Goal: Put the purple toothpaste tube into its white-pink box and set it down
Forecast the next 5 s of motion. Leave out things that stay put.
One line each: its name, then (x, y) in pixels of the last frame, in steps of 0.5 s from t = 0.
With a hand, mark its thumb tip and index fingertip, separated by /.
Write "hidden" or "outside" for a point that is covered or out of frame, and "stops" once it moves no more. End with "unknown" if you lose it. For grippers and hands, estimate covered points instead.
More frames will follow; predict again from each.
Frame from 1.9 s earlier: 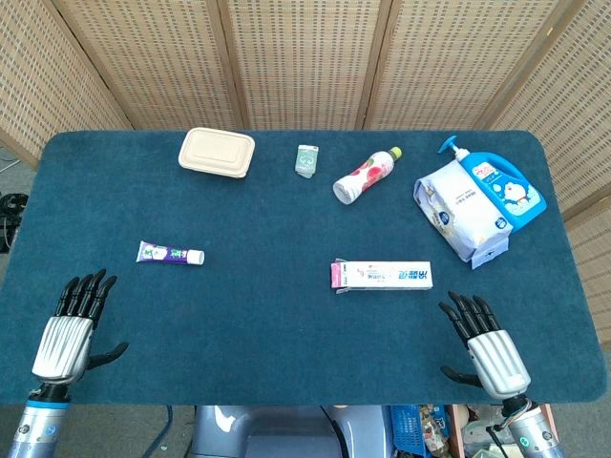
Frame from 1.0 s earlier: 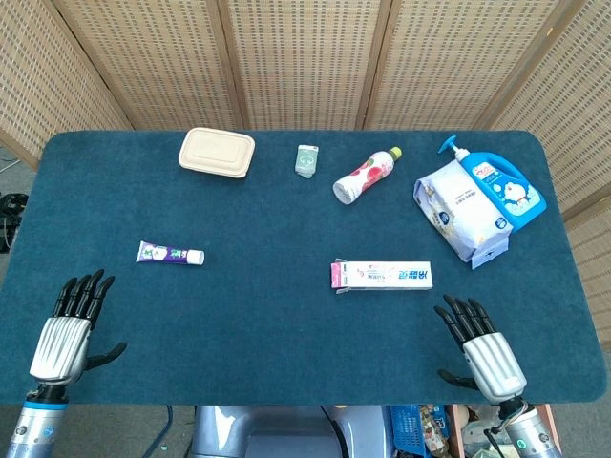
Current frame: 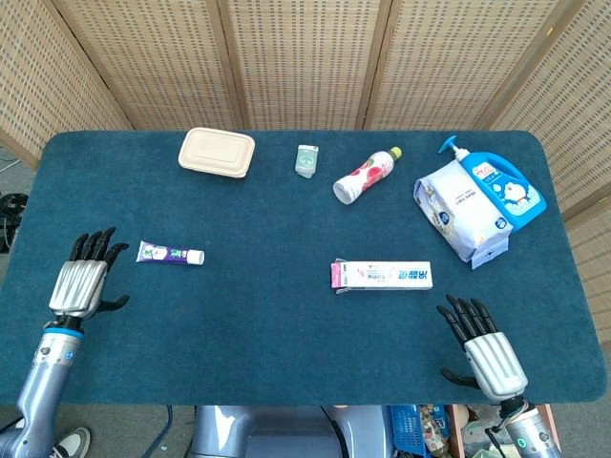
purple toothpaste tube: (170, 254) (170, 254) (170, 254) (170, 254) (170, 254) (170, 254) (173, 256) (178, 248) (185, 239) (187, 234) (188, 235)
left robot hand: (128, 297)/(128, 245) (129, 278)/(131, 231) (129, 271)/(131, 228) (139, 270)/(143, 231) (147, 266)/(151, 230) (153, 267)/(157, 233) (158, 265)/(162, 238) (162, 255)/(163, 236) (169, 247)/(169, 230) stops
right robot hand: (441, 369)/(437, 306) (442, 367)/(439, 305) (441, 367)/(437, 305) (443, 365)/(440, 303) (444, 365)/(442, 302) (444, 364)/(443, 302) (445, 364)/(444, 301) (443, 364)/(441, 302) (439, 359)/(436, 295) (408, 355)/(399, 292) (383, 353)/(365, 294)

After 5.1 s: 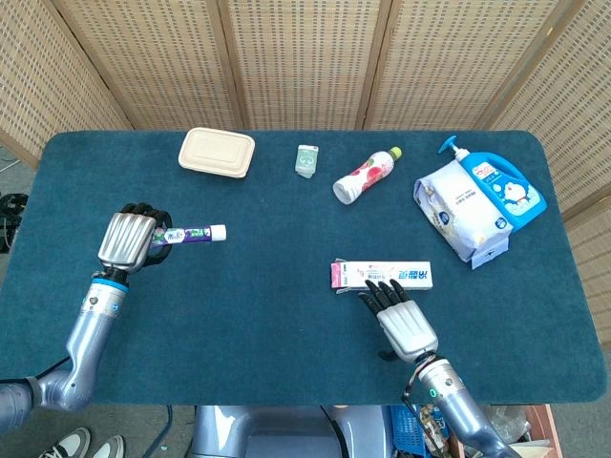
purple toothpaste tube: (188, 235) (187, 235) (188, 235) (186, 236) (189, 238) (191, 239) (195, 244) (212, 254) (237, 265) (247, 269) (264, 272)
white-pink toothpaste box: (382, 276) (382, 276) (382, 276) (382, 276) (387, 281) (389, 281) (380, 282) (371, 281) (362, 280) (355, 280) (343, 284)
left robot hand: (170, 244)/(169, 226) (169, 244)/(168, 226) (171, 245)/(170, 227) (169, 244)/(168, 227) (172, 246)/(171, 228) (174, 248)/(174, 230) (179, 252)/(178, 235) (195, 262)/(195, 244) (220, 274)/(221, 255) (230, 277)/(232, 259) (245, 279)/(248, 260)
right robot hand: (379, 353)/(359, 294) (369, 326)/(352, 267) (370, 307)/(359, 251) (379, 299)/(372, 249) (386, 295)/(385, 260) (388, 295)/(388, 260) (379, 298)/(382, 265) (371, 298)/(375, 265) (361, 298)/(367, 264) (354, 297)/(360, 262) (345, 302)/(349, 268)

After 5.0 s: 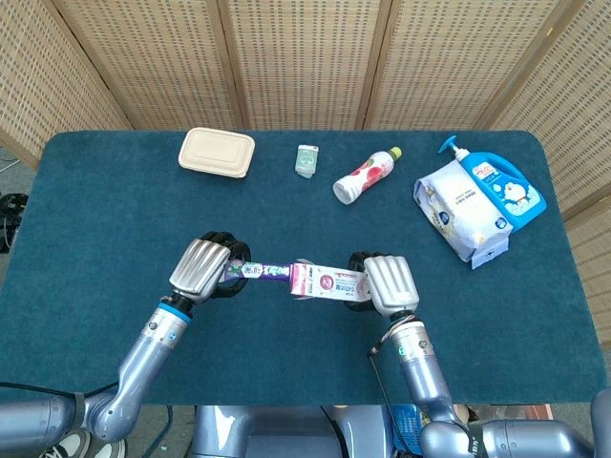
purple toothpaste tube: (264, 272) (268, 272) (273, 277) (286, 282) (295, 285) (291, 278) (297, 252) hidden hidden hidden hidden
white-pink toothpaste box: (343, 284) (345, 286) (341, 287) (334, 290) (331, 292) (332, 287) (338, 273) (350, 261) (362, 263) (386, 286) (398, 304)
left robot hand: (245, 279)/(248, 260) (251, 280)/(253, 260) (254, 284)/(257, 265) (266, 289)/(270, 269) (272, 292)/(279, 267) (267, 294)/(278, 253) (253, 290)/(260, 244) (249, 285)/(255, 237) (245, 285)/(252, 237) (225, 288)/(231, 242) (202, 295)/(207, 250)
right robot hand: (345, 302)/(349, 268) (344, 303)/(349, 270) (342, 304)/(348, 271) (335, 308)/(341, 274) (332, 309)/(337, 275) (333, 305)/(340, 271) (336, 292)/(348, 258) (348, 278)/(362, 250) (360, 280)/(372, 249) (388, 302)/(390, 269) (400, 319)/(399, 284)

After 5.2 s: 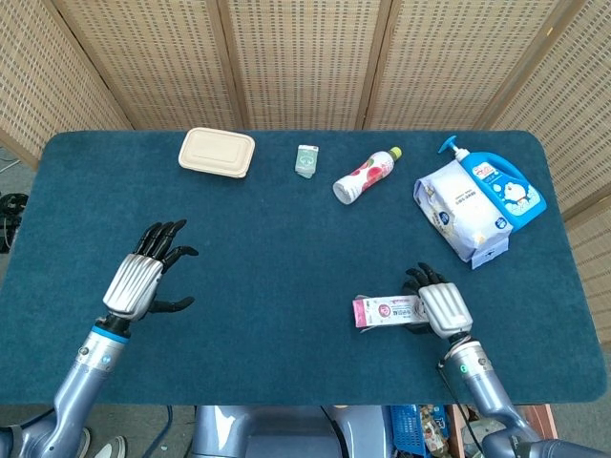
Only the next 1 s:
left robot hand: (193, 299)/(198, 254) (167, 313)/(173, 261) (145, 347)/(149, 287)
right robot hand: (403, 324)/(402, 289) (420, 335)/(412, 273) (443, 352)/(443, 288)

